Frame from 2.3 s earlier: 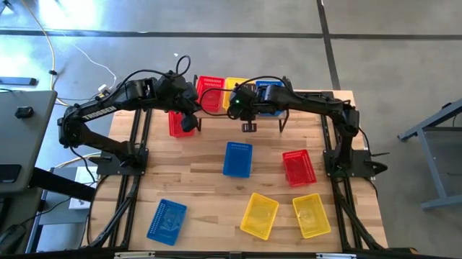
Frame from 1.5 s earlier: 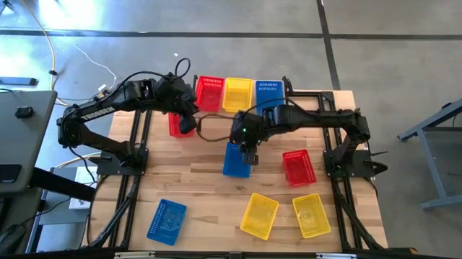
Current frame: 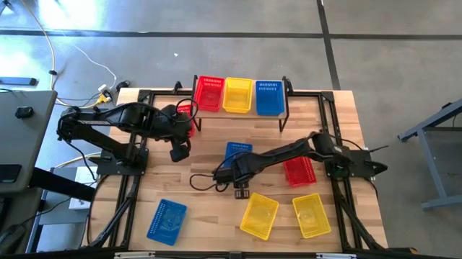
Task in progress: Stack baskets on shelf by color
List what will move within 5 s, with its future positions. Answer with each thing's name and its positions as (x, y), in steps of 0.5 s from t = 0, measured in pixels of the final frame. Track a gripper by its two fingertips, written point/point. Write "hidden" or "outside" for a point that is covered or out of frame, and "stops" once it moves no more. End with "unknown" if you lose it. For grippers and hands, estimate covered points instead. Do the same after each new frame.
blue plastic basket: (238, 160) (237, 161) (236, 145) (236, 129) (247, 108) (265, 84) (269, 87) (268, 91) stops
robot's left gripper: (189, 134)/(190, 137) (189, 130)/(189, 132) (188, 123)/(188, 126) (186, 117)/(187, 119) (189, 115)/(190, 117) (190, 110)/(191, 112) stops
robot's right gripper: (238, 182)/(238, 175) (239, 181)/(239, 181) (237, 180)/(237, 180) (237, 155)/(237, 155) (253, 119)/(253, 119) (271, 101)/(271, 101) (273, 105)/(273, 105) (273, 107)/(273, 107) (275, 107)/(275, 107) (275, 105)/(275, 103) (276, 107)/(276, 102)

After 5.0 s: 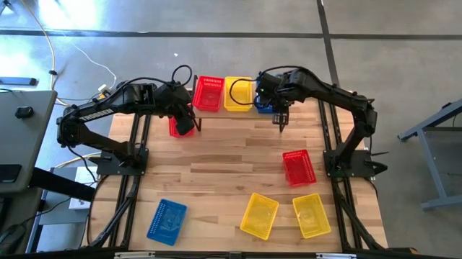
robot's left gripper: (189, 109)/(190, 111) (188, 108)/(191, 112) (188, 107)/(191, 113) (190, 110)/(193, 115) (193, 122)/(195, 127) (195, 131)/(196, 137) stops
robot's right gripper: (276, 107)/(276, 102) (271, 101)/(273, 96) (270, 105)/(271, 100) (269, 104)/(271, 100) (263, 122)/(266, 118) (266, 153)/(270, 150) (270, 182)/(275, 179) (273, 201)/(278, 200) (276, 209)/(281, 208) (273, 217)/(278, 216) (272, 214)/(272, 214)

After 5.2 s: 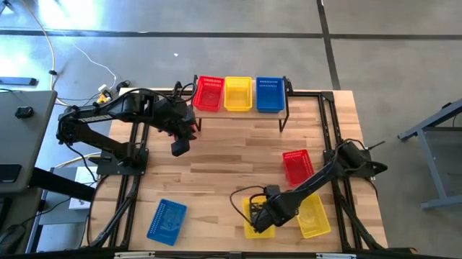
yellow plastic basket: (258, 217) (243, 186) (231, 160) (221, 148) (215, 144) (213, 143) (213, 143) (213, 144) (213, 145) (217, 138) (229, 116)
robot's left gripper: (195, 133)/(196, 138) (195, 139)/(195, 145) (194, 148)/(194, 155) (200, 155)/(199, 162) (204, 163)/(203, 170) (205, 164)/(204, 170) (205, 159)/(204, 165) (204, 162)/(204, 162) (204, 164)/(204, 164) (207, 157)/(207, 157) (223, 134)/(223, 134)
robot's right gripper: (268, 210)/(268, 210) (253, 179)/(253, 179) (242, 150)/(242, 150) (230, 140)/(230, 140) (226, 136)/(226, 136) (224, 135)/(224, 135) (222, 139)/(222, 139) (222, 140)/(222, 140) (223, 136)/(229, 134) (235, 123)/(242, 120) (249, 105)/(256, 101)

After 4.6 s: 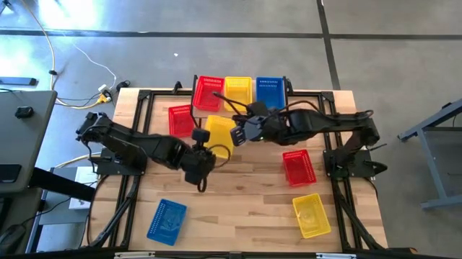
yellow plastic basket: (219, 137) (232, 111) (235, 83) (237, 82) (238, 85) (238, 86) (237, 89) (237, 91) stops
robot's left gripper: (210, 153)/(210, 153) (225, 129)/(225, 129) (231, 100)/(231, 100) (232, 102)/(232, 102) (233, 102)/(233, 102) (232, 103)/(232, 103) (232, 102)/(232, 105) (233, 100)/(234, 107) (216, 104)/(217, 111) (191, 116)/(192, 122) (180, 128)/(181, 134)
robot's right gripper: (236, 121)/(243, 117) (252, 100)/(259, 96) (264, 81)/(271, 77) (266, 76)/(274, 72) (267, 77)/(275, 72) stops

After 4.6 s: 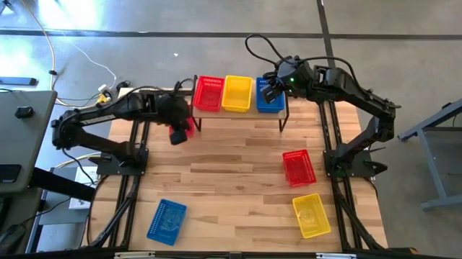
red plastic basket: (181, 121) (181, 121) (181, 121) (181, 121) (181, 121) (182, 122) (171, 118) (175, 93) (178, 68) (186, 59) (201, 73)
robot's left gripper: (187, 118)/(188, 125) (181, 129)/(182, 136) (184, 132)/(185, 138) (184, 132)/(184, 138) (183, 133)/(183, 138) (182, 138)/(182, 138) (175, 134)/(175, 134) (170, 115)/(170, 115) (175, 88)/(175, 88) (196, 75)/(196, 75) (203, 93)/(203, 93)

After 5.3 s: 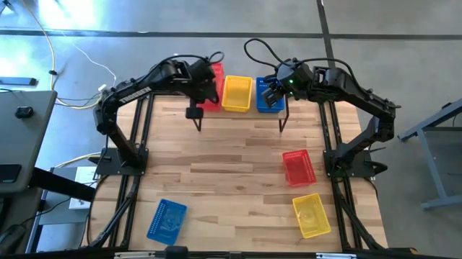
red plastic basket: (210, 82) (210, 88) (212, 93) stops
robot's left gripper: (205, 99)/(205, 99) (204, 102)/(204, 102) (204, 104)/(204, 104) (206, 105)/(206, 105) (208, 101)/(208, 107) (208, 96)/(208, 105) (203, 110)/(203, 117) (199, 126)/(199, 134) (205, 141)/(204, 149) (206, 140)/(206, 148) (206, 144)/(206, 152)
robot's right gripper: (268, 85)/(275, 81) (269, 86)/(276, 81) (269, 86)/(276, 81) (269, 86)/(276, 82) (269, 88)/(275, 84) (267, 101)/(273, 97) (270, 139)/(276, 135) (280, 173)/(287, 169) (299, 194)/(306, 190) (314, 205)/(322, 201) (317, 210)/(325, 207)

